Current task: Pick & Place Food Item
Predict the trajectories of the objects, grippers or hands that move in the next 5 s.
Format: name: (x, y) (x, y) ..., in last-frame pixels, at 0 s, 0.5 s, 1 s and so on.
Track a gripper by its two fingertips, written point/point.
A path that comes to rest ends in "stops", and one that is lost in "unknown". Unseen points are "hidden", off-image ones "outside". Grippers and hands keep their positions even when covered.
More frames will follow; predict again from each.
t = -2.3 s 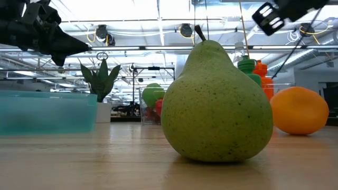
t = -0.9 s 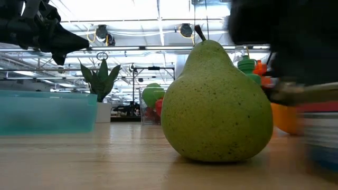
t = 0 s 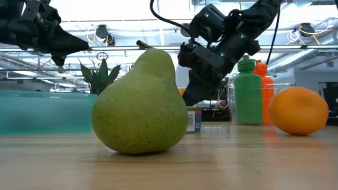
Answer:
tin can with blue label: (185, 120) (188, 119) (189, 119) (189, 119) (188, 119) (188, 119) (196, 119) (196, 115) (196, 111) (194, 107) (185, 101)
left gripper: (88, 46)/(91, 49) (87, 47)/(91, 49) (87, 48)/(91, 49) (87, 48)/(91, 49) (87, 49)/(91, 49) (87, 49)/(91, 50) (89, 46)/(92, 49) (98, 55)/(99, 56) (124, 65)/(126, 64) (146, 74)/(149, 72) (151, 83)/(154, 77)
right gripper: (184, 106)/(181, 103) (185, 77)/(183, 75) (196, 93)/(189, 87) (206, 115)/(195, 104) (201, 114)/(193, 106) (196, 112)/(192, 107) (201, 110)/(199, 107) (199, 106)/(196, 103) (195, 95)/(192, 93) (191, 86)/(188, 83) (182, 80)/(180, 78)

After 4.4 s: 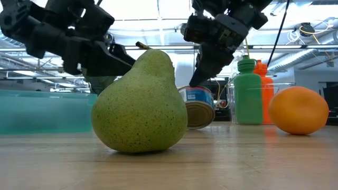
tin can with blue label: (195, 108) (187, 102) (178, 97) (173, 93) (173, 93) hidden (71, 64) (56, 78) (42, 92) (34, 100) (31, 105)
left gripper: (145, 73)/(148, 71) (150, 81)/(153, 76) (155, 89)/(158, 81) (160, 94)/(161, 84) (155, 85)/(156, 77) (118, 65)/(120, 60) (66, 63)/(71, 57) (46, 82)/(55, 75) (26, 101)/(40, 93) (33, 87)/(45, 80) (57, 51)/(62, 47)
right gripper: (192, 87)/(190, 84) (184, 81)/(181, 79) (175, 76)/(173, 73) (170, 72)/(168, 70) (168, 69)/(166, 67) (167, 70)/(168, 64) (173, 77)/(176, 68) (176, 80)/(179, 72) (180, 83)/(182, 76) stops

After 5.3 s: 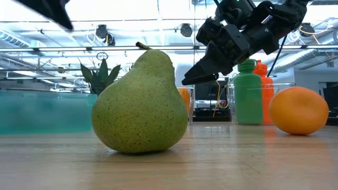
orange: (299, 111) (299, 111) (299, 111) (299, 111) (299, 111) (298, 111) (296, 111) (283, 99) (255, 71) (208, 36) (173, 53)
left gripper: (71, 30)/(72, 27) (79, 30)/(80, 30) (87, 31)/(87, 32) (91, 50)/(91, 51) (90, 45)/(91, 48) (90, 42)/(91, 45) (89, 39)/(91, 42) (89, 39)/(90, 41) (89, 39)/(90, 41) (89, 35)/(91, 38) (91, 36)/(92, 38)
right gripper: (182, 83)/(184, 76) (182, 81)/(184, 74) (182, 78)/(184, 71) (194, 41)/(196, 37) (283, 36)/(243, 43) (306, 65)/(261, 66) (313, 103)/(271, 94) (303, 108)/(267, 95) (271, 74)/(248, 65) (212, 38)/(205, 33) (172, 56)/(173, 52)

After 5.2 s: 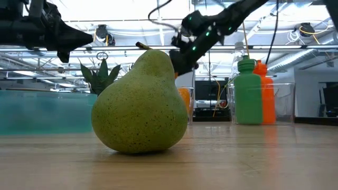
left gripper: (92, 38)/(93, 40) (94, 42)/(95, 44) (95, 42)/(95, 43) (94, 42)/(95, 43) (93, 42)/(94, 44) (93, 45)/(95, 46) (94, 45)/(95, 47) (93, 39)/(94, 41) (93, 36)/(94, 38) (94, 40)/(95, 41) (94, 44)/(95, 45)
right gripper: (165, 78)/(166, 74) (166, 93)/(168, 90) (165, 95)/(169, 92) (180, 61)/(187, 58) (206, 4)/(215, 3) (246, 4)/(248, 6) (241, 34)/(243, 35) (240, 36)/(242, 37) (239, 33)/(241, 34) (225, 27)/(226, 29) (197, 11)/(192, 23)

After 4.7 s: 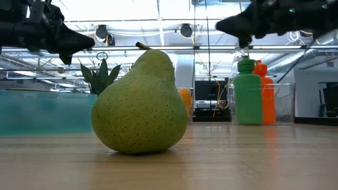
green pear: (140, 105) (140, 105) (140, 105) (140, 104) (140, 103) (140, 101) (148, 32) (204, 45) (219, 48) (219, 46) (219, 46)
right gripper: (216, 25)/(216, 27) (184, 1)/(176, 21) (151, 8)/(142, 38) (130, 36)/(125, 65) (131, 44)/(127, 64) (132, 50)/(129, 62) (156, 0)/(154, 3) (206, 13)/(206, 21) (223, 20)/(224, 28) (223, 18)/(225, 25) (224, 18)/(225, 25)

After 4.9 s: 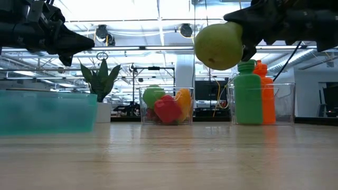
green pear: (219, 45) (220, 47) (190, 21) (185, 35) (181, 49) (175, 66) (168, 86) (169, 94) stops
left gripper: (94, 43)/(95, 44) (94, 43)/(95, 44) (91, 14)/(92, 17) (93, 20)/(94, 23) (95, 26)/(96, 28) (97, 30)/(97, 32) (97, 30)/(97, 32) (97, 30)/(97, 32) (97, 30)/(98, 32) (94, 46)/(95, 47) (88, 23)/(89, 25)
right gripper: (224, 17)/(225, 25) (224, 19)/(225, 26) (194, 0)/(194, 5) (188, 16)/(189, 20) (182, 33)/(184, 35) (174, 52)/(177, 53) (164, 74)/(169, 75) (165, 80)/(171, 81) (172, 50)/(179, 54) (207, 27)/(209, 30) (237, 24)/(238, 26)

